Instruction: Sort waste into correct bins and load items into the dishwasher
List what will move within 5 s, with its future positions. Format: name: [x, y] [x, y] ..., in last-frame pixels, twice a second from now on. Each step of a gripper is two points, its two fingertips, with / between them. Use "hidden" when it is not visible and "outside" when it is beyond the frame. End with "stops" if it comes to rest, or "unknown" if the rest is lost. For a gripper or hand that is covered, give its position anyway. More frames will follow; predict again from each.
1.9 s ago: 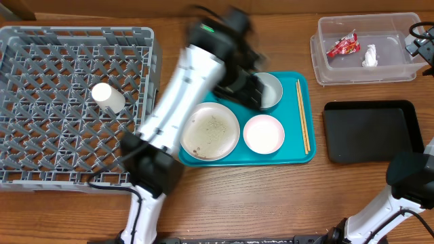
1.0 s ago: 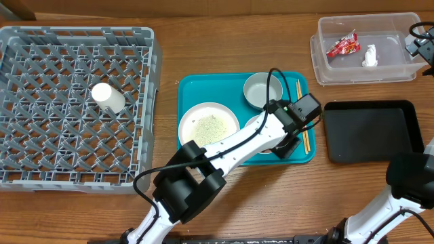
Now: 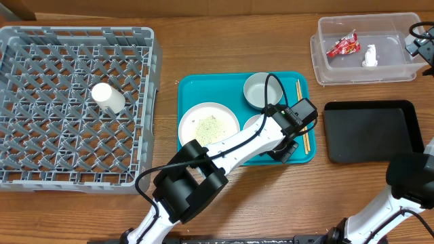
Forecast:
pink bowl: [264, 134] [264, 134] [186, 68] [77, 65] [67, 67] [66, 71] [70, 74] [71, 80] [70, 87] [69, 94] [69, 97]
robot's left gripper: [272, 149]/[275, 151] [279, 144]/[280, 144] [205, 63]/[205, 63] [83, 53]/[83, 53] [55, 55]/[55, 55] [52, 58]/[52, 58] [63, 68]/[63, 68] [63, 73]/[61, 70] [40, 88]/[35, 77] [2, 69]/[4, 44] [56, 45]/[56, 45]

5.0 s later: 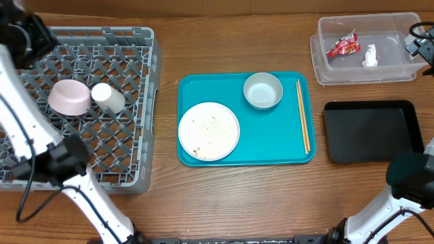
robot's left gripper: [56, 45]/[56, 45] [54, 73]/[54, 73] [69, 85]/[69, 85] [65, 86]/[65, 86] [60, 98]/[60, 98] [44, 109]/[44, 109] [47, 83]/[47, 83] [193, 55]/[218, 55] [267, 83]/[289, 104] [272, 96]/[281, 105] [270, 102]/[270, 102]

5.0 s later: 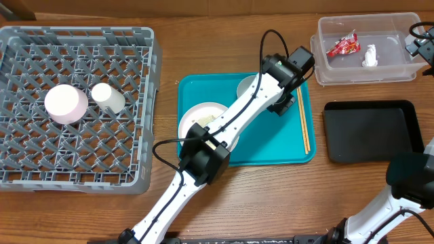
grey bowl: [256, 92] hidden hidden hidden [68, 101] [69, 106] [69, 110] [71, 111] [82, 106] stops
robot's left gripper: [270, 102]/[270, 102] [192, 41]/[193, 41] [92, 75]/[92, 75] [84, 99]/[84, 98] [68, 94]/[68, 94] [70, 99]/[70, 99] [58, 107]/[58, 106] [55, 112]/[54, 108] [40, 131]/[38, 126] [72, 108]/[70, 103] [69, 79]/[93, 65]

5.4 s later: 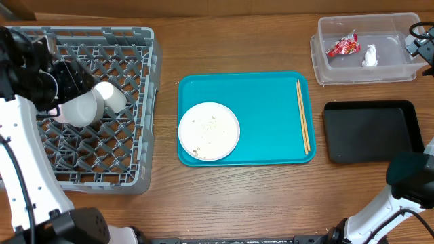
grey bowl: [83, 105] [83, 105] [83, 106] [82, 105] [73, 105] [58, 107] [45, 110] [45, 115] [42, 122] [54, 134] [59, 139]
robot's left gripper: [72, 94]/[93, 83] [87, 108]/[104, 99] [99, 104]/[104, 102] [99, 104]/[99, 104] [77, 89]/[77, 89] [60, 104]/[60, 104] [47, 111]/[47, 111] [50, 115]/[50, 115] [59, 121]/[44, 110] [42, 107]/[37, 102] [46, 117]/[46, 117]

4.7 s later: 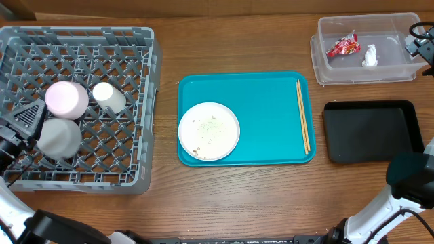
wooden chopstick: [302, 118] [302, 118] [302, 118] [302, 118] [302, 118] [302, 118] [302, 118] [302, 118] [302, 118] [299, 119] [292, 121]
robot's left gripper: [45, 104]/[43, 102] [50, 119]/[50, 119] [136, 104]/[136, 104] [223, 103]/[255, 112] [244, 106]/[277, 118] [275, 77]/[307, 82] [263, 92]/[286, 88] [281, 98]/[304, 97] [279, 111]/[300, 111] stops

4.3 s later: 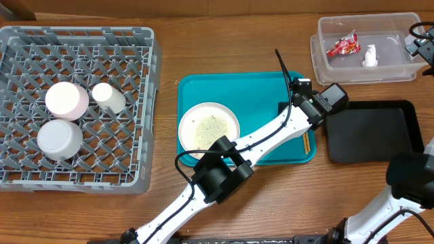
wooden chopstick: [302, 118] [295, 120] [288, 122] [281, 124] [220, 89] [154, 68] [136, 72] [139, 75] [141, 80] hidden hidden
robot's left gripper: [282, 111]/[301, 111] [281, 113]/[301, 113] [286, 116]/[292, 116] [279, 120]/[279, 120] [228, 68]/[228, 68] [149, 65]/[150, 65] [133, 72]/[133, 72] [140, 73]/[140, 73] [131, 74]/[145, 73] [148, 73]/[163, 70] [224, 81]/[240, 76]

